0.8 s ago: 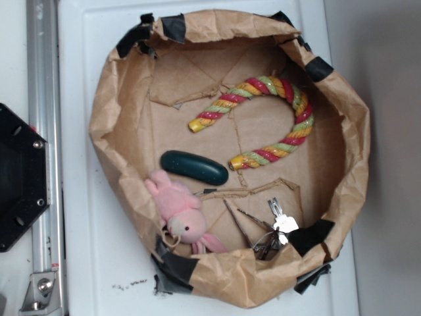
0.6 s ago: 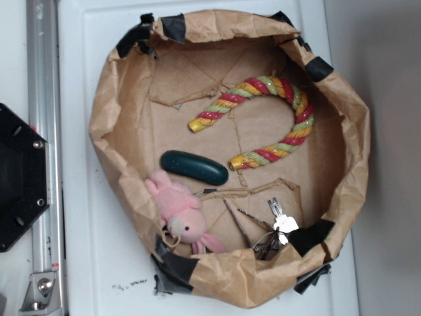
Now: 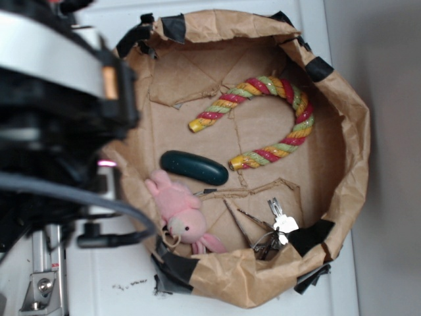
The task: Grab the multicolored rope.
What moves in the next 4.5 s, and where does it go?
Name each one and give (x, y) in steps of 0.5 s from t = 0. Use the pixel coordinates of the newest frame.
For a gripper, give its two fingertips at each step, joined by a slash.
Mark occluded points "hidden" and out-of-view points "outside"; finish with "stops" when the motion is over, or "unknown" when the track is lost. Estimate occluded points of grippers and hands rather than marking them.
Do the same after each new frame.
multicolored rope: (261, 120) (261, 120) (261, 120) (261, 120) (261, 120) (261, 120) (263, 120) (264, 119) (261, 121) (258, 136)
black robot gripper: (99, 165)/(102, 92) (179, 152)/(186, 86) (247, 138)/(258, 76) (265, 123)/(278, 64) (260, 115)/(274, 60) (261, 111)/(274, 64) (267, 104)/(278, 69) (272, 95)/(281, 74) (270, 93)/(278, 75) (269, 103)/(277, 84)

